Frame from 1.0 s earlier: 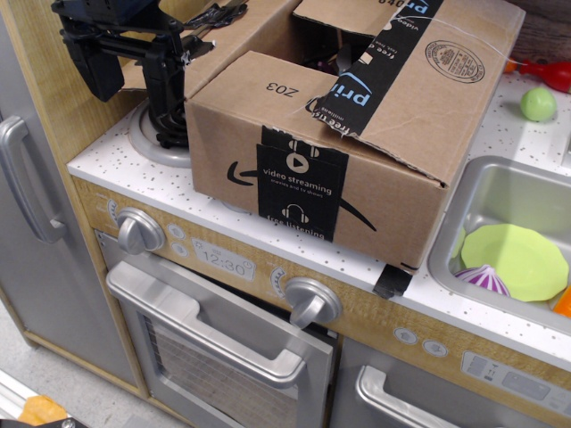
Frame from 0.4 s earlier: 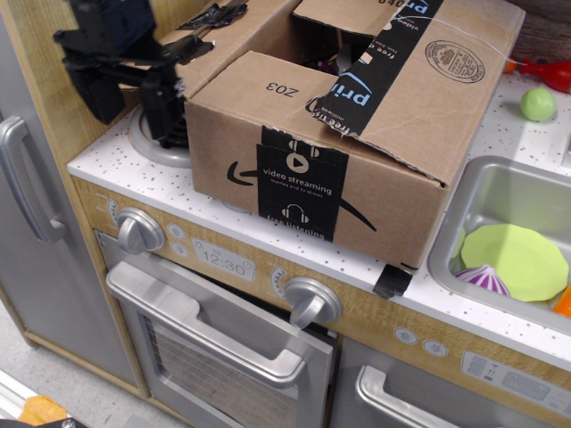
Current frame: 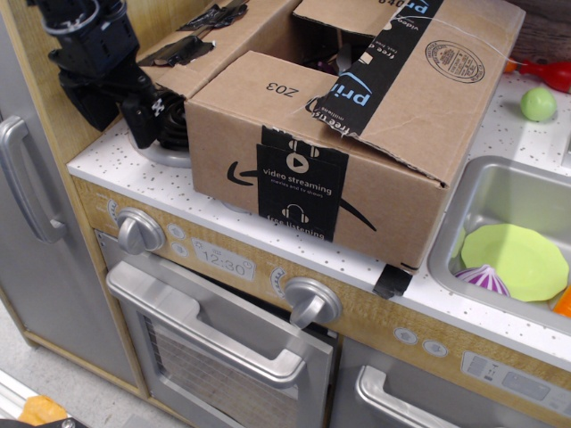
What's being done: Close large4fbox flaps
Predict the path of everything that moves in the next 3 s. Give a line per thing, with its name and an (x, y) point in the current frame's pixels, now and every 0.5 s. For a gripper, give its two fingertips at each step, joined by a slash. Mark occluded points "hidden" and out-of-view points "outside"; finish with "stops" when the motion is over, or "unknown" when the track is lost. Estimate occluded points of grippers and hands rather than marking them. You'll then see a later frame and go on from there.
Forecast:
cardboard box with black tape: (344, 114) (344, 114) (349, 112) (375, 110) (393, 109) (401, 108) (402, 109)
black robot gripper: (102, 128)/(145, 145) (89, 115)/(130, 136) (81, 73)/(126, 100) (119, 37)/(166, 67) (185, 0)/(230, 24) outside outside

